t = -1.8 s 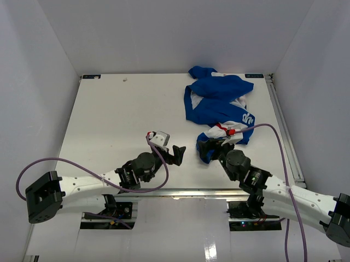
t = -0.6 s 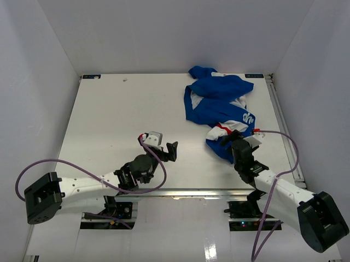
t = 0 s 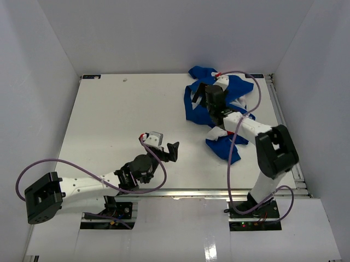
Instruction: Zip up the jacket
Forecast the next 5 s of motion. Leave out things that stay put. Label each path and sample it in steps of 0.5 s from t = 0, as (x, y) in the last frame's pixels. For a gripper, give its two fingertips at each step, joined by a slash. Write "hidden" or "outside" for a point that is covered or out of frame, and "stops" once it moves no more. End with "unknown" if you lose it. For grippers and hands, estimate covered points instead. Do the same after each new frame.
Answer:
blue and white jacket: (220, 111) (219, 123) (218, 134) (216, 137) (200, 135) (183, 134) (179, 135) (180, 135) (181, 136) (182, 138) (183, 140)
robot's left gripper: (160, 136)/(178, 141) (157, 134)/(175, 139) (173, 120)/(189, 123) (181, 129)/(188, 131) (160, 141)/(160, 141) (148, 154)/(163, 151) (145, 128)/(161, 125) (141, 136)/(158, 135) (157, 139)/(172, 143) (161, 138)/(175, 142) (171, 146)/(183, 153)
robot's right gripper: (196, 95)/(211, 99) (191, 137)/(203, 137) (199, 150)/(211, 149) (209, 147)/(223, 151) (210, 147)/(220, 148) (202, 122)/(211, 121) (179, 130)/(190, 132) (186, 144)/(188, 144) (195, 149)/(196, 149) (184, 151)/(185, 150) (200, 161)/(205, 160)

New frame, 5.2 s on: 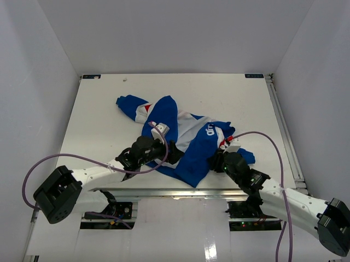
robot's left gripper: (172, 146)/(184, 153) (142, 134)/(158, 134) (132, 135)/(147, 132) (132, 136)/(149, 133) (145, 136)/(161, 138) (176, 149)/(186, 157) (188, 159)/(194, 166) (193, 161)/(196, 165) (196, 163)/(196, 163) (193, 162)/(193, 162) (193, 161)/(193, 161)
robot's right gripper: (207, 159)/(212, 159) (191, 151)/(203, 152) (175, 157)/(188, 159) (183, 167)/(190, 168) (204, 174)/(206, 174) (200, 166)/(201, 166) (197, 168)/(198, 167) (195, 167)/(196, 166) (194, 167)/(196, 166) (199, 167)/(202, 166) (195, 168)/(201, 165)

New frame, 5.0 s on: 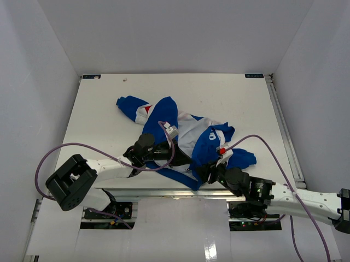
robot's left gripper: (193, 161)/(193, 161) (193, 161)/(193, 161) (192, 161)/(192, 161) (194, 163)/(194, 163) (194, 164)/(194, 164) (194, 164)/(194, 164) (194, 164)/(194, 165) (192, 166)/(192, 170) (191, 164)/(192, 170) (192, 163)/(193, 167) (193, 167)/(193, 167)
robot's right gripper: (195, 168)/(201, 165) (192, 169)/(197, 165) (191, 171)/(196, 166) (190, 172)/(197, 166) (191, 174)/(197, 167) (191, 173)/(195, 168) (192, 171)/(193, 170) stops

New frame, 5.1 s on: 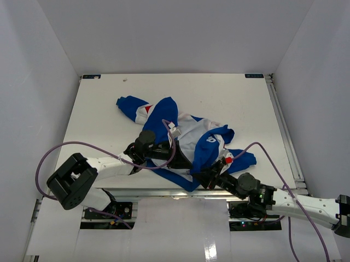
robot's left gripper: (193, 167)/(193, 167) (195, 166)/(195, 166) (195, 166)/(195, 166) (194, 167)/(194, 167) (194, 168)/(194, 168) (194, 168)/(194, 168) (190, 154)/(193, 158) (171, 143)/(178, 145) (164, 147)/(170, 148) (161, 144)/(166, 145) (163, 147)/(169, 149)

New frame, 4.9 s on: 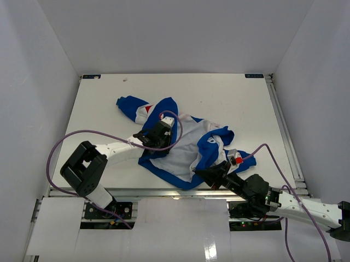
blue and white jacket: (183, 142) (183, 142) (184, 143) (186, 144) (186, 150) (186, 153) (185, 157) stops
robot's left gripper: (163, 146)/(169, 148) (162, 150)/(168, 152) (173, 147)/(173, 147) (179, 149)/(179, 149) (182, 152)/(182, 152) (180, 159)/(180, 159) (179, 163)/(179, 163) (180, 166)/(180, 166) stops
robot's right gripper: (195, 171)/(195, 171) (195, 171)/(195, 171) (195, 170)/(195, 170) (192, 167)/(192, 167) (189, 168)/(189, 168) (189, 169)/(189, 169) (186, 175)/(186, 175) stops

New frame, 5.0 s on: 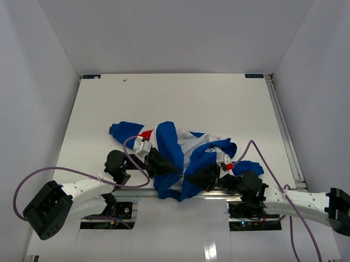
robot's left gripper: (179, 168)/(179, 168) (180, 168)/(180, 168) (180, 165)/(180, 165) (180, 168)/(180, 168) (181, 168)/(181, 168) (183, 165)/(183, 166) (183, 164)/(183, 168) (182, 167)/(182, 167) (184, 166)/(184, 166) (186, 164)/(186, 164) (187, 162)/(187, 162)
robot's right gripper: (184, 175)/(184, 175) (184, 173)/(184, 173) (184, 171)/(184, 171) (186, 170)/(186, 170) (187, 170)/(187, 170) (187, 170)/(187, 170) (186, 170)/(186, 170) (187, 169)/(187, 169) (187, 167)/(187, 167) (188, 166)/(188, 166) (189, 163)/(189, 163)

